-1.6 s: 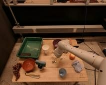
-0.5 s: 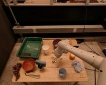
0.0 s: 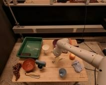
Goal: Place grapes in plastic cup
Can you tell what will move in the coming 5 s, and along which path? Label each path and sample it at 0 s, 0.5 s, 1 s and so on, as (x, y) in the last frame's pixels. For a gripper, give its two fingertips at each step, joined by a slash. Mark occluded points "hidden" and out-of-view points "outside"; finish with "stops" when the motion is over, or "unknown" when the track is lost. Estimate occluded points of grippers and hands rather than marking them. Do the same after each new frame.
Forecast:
robot's right gripper: (55, 62)/(49, 53) (49, 57)/(42, 48) (37, 56)/(27, 49) (32, 59)/(20, 54) (32, 58)/(19, 54) (22, 57)/(7, 57) (20, 61)/(5, 64) (19, 62)/(4, 67) (16, 65)/(4, 69) (16, 66)/(5, 70) (19, 65)/(5, 70)

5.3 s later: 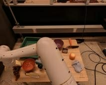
bunch of dark red grapes: (17, 71) (17, 71) (17, 71) (16, 70) (14, 64) (17, 53) (29, 46) (42, 45) (53, 45) (63, 45) (64, 45)
robot's right gripper: (19, 66)/(5, 70) (20, 67)/(6, 71) (20, 67)/(8, 71) (15, 68)/(10, 69) (12, 61)/(11, 61) (14, 50)/(13, 50) (29, 42)/(28, 42) (42, 42)/(41, 41) (54, 41)/(53, 41) (64, 42)/(64, 42) (64, 42)/(63, 42)

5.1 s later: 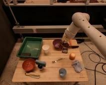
bunch of dark red grapes: (64, 45) (65, 45) (66, 50) (68, 56) (69, 61) (70, 65) (70, 67) (67, 68) (65, 69) (64, 69) (65, 70)
robot's right gripper: (64, 42)/(63, 41) (64, 42)/(64, 42) (68, 45)/(67, 45) (68, 54)/(68, 53) (71, 57)/(71, 57) (71, 60)/(70, 60) (70, 62)/(69, 62) (68, 63)/(67, 63) (66, 64)/(65, 64) (65, 66)/(64, 66) (66, 66)/(65, 66)

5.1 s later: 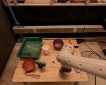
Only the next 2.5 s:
bunch of dark red grapes: (65, 70) (65, 70) (65, 70) (65, 70) (65, 71) (65, 72)
robot's right gripper: (66, 66)/(65, 66) (67, 66)/(66, 66) (67, 67)/(66, 67) (66, 67)/(65, 67) (65, 68)/(64, 67) (65, 68)/(64, 68)

